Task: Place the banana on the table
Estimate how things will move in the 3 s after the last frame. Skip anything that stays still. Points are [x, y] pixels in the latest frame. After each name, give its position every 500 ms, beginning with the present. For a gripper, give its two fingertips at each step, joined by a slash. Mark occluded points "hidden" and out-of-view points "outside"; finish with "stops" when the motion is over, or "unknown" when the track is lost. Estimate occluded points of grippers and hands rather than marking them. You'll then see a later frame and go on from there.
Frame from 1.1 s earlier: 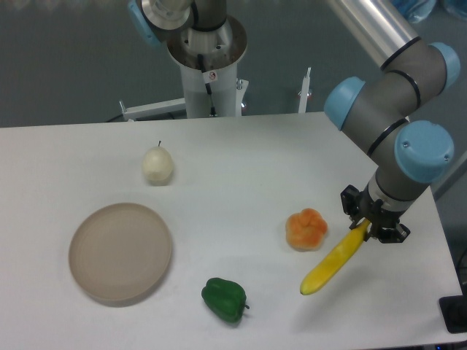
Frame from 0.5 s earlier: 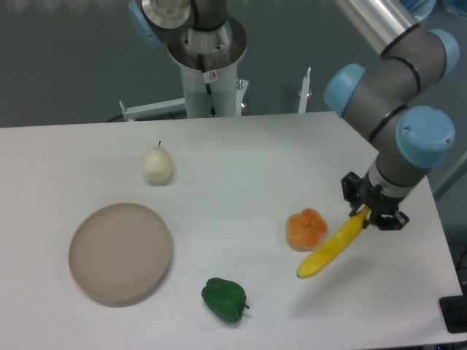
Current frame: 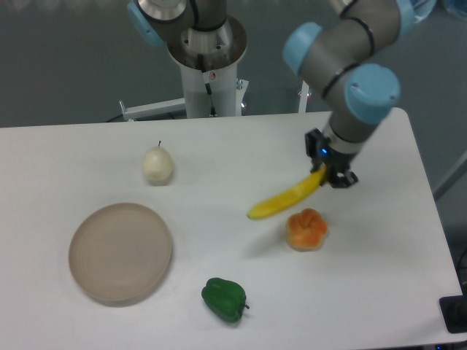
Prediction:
yellow banana: [287, 197] [258, 165] [249, 165] stops
gripper: [316, 176]/[314, 174] [293, 147]/[291, 144] [286, 162]/[275, 137] [305, 169]/[289, 138] [333, 192]/[310, 161] [367, 224]/[337, 190] [382, 240]/[352, 206]

